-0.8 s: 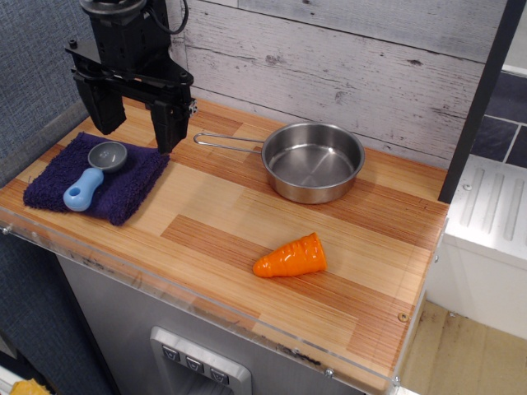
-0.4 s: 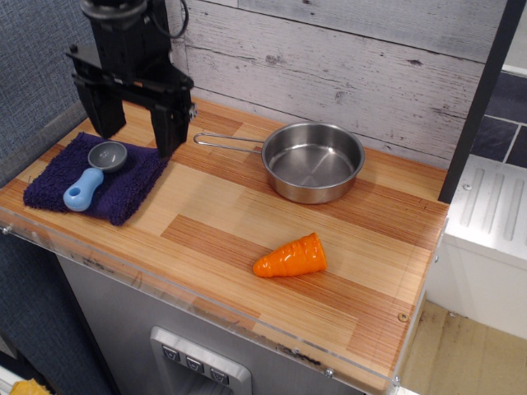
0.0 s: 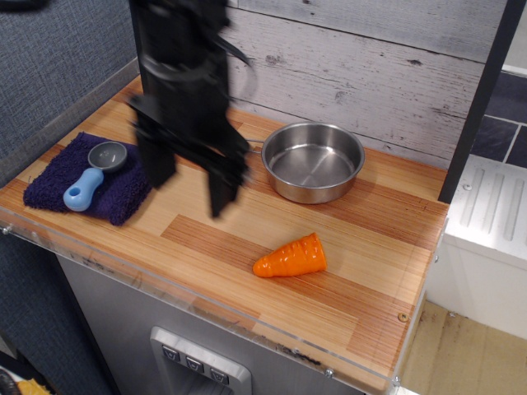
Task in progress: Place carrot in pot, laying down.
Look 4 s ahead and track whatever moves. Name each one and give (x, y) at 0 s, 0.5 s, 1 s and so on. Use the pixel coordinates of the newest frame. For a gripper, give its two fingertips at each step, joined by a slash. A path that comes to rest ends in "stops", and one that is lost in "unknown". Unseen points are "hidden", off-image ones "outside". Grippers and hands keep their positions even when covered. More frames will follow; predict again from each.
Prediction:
orange toy carrot: (293, 258) (293, 258) (293, 253) (294, 250) (291, 195) (293, 144) (315, 163) (324, 171) (324, 171)
black robot gripper: (161, 184)/(219, 214) (235, 223)/(288, 260) (261, 236)/(308, 273) (277, 241)/(314, 271) (278, 190)/(312, 212) (275, 138)/(312, 154) (276, 136)/(321, 156) (250, 138)/(302, 159) (208, 140)/(262, 164)

